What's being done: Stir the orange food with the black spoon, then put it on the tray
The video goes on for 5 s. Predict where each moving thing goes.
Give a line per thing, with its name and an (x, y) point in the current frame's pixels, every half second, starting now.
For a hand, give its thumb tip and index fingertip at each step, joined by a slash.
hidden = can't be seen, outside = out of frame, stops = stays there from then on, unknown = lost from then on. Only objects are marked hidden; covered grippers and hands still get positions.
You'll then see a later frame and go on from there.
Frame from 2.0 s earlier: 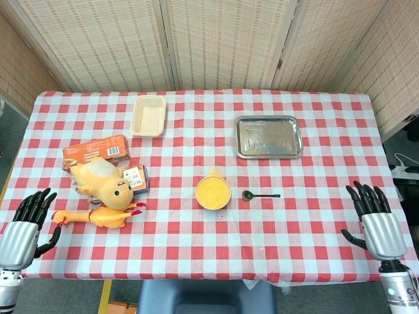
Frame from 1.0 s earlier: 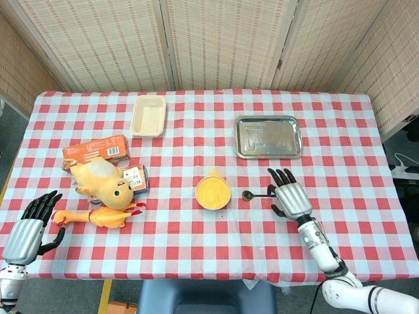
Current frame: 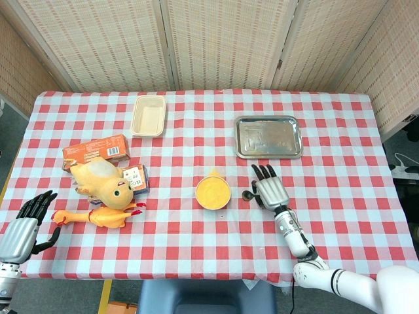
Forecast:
black spoon: (260, 196) (260, 196) (259, 196) (259, 193) (243, 185) (225, 187) (218, 188) stops
right hand: (257, 198)/(255, 192) (258, 198)/(255, 192) (255, 197)/(253, 192) (255, 196)/(253, 190) (239, 188)/(237, 183) (222, 189)/(219, 183) (218, 189)/(215, 183) (227, 188)/(224, 182) (234, 187)/(231, 180) stops

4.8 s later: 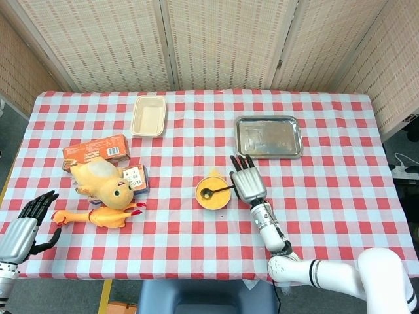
black spoon: (219, 190) (219, 191) (219, 191) (219, 190) (219, 190) (219, 190) (219, 190) (218, 187) (220, 181) (224, 177) (221, 186)
right hand: (235, 188)/(232, 182) (235, 188)/(233, 182) (236, 187)/(233, 182) (236, 187)/(234, 182) (236, 187)/(234, 182) (236, 187)/(234, 182) (236, 187)/(234, 182) (235, 183)/(232, 177) (234, 177)/(230, 170) (230, 173)/(226, 168) (227, 181)/(222, 177)

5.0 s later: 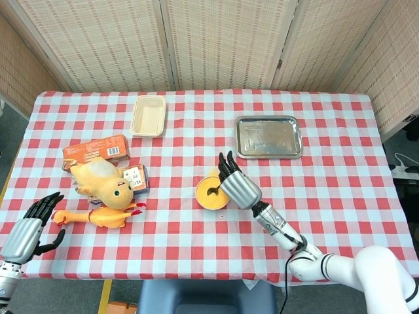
black spoon: (221, 186) (223, 180) (223, 176) (221, 185) (221, 185) (221, 187) (220, 190) (217, 193) (221, 185) (219, 185) (217, 190)
right hand: (227, 181)/(222, 177) (230, 175)/(226, 171) (228, 171)/(223, 168) (227, 181)/(221, 177) (227, 179)/(223, 176) (227, 181)/(222, 178) (227, 182)/(222, 180) (227, 182)/(224, 179) (230, 171)/(228, 169) (228, 175)/(225, 172) (227, 177)/(224, 175)

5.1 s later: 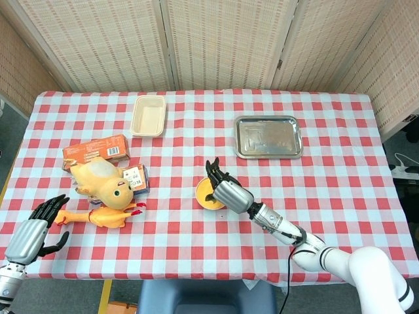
black spoon: (216, 191) (221, 184) (220, 177) (218, 175) (217, 180) (213, 184) (212, 181) (220, 178) (247, 155) (265, 141) (263, 147)
left hand: (67, 232)/(69, 198) (67, 231)/(69, 197) (68, 231)/(70, 197) (69, 232)/(71, 198) (70, 232)/(72, 198) (70, 233)/(73, 198) stops
right hand: (227, 177)/(224, 175) (231, 169)/(229, 167) (230, 166)/(227, 164) (229, 166)/(225, 164) (227, 170)/(223, 168) (223, 173)/(219, 172) (218, 171)/(215, 170) (228, 169)/(225, 167) (260, 149)/(257, 144) (283, 138)/(282, 131) (284, 140)/(283, 130)

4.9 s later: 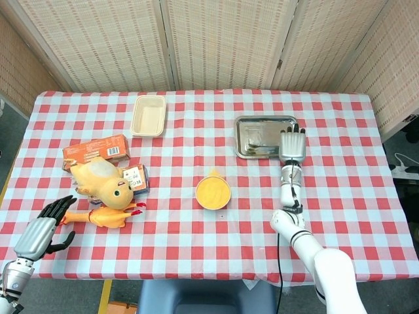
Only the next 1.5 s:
left hand: (73, 232)/(77, 198) (71, 232)/(74, 199) (68, 231)/(71, 197) (65, 229)/(67, 196)
right hand: (283, 142)/(282, 135) (287, 134)/(287, 112) (327, 183)/(331, 152) (366, 231)/(375, 192)

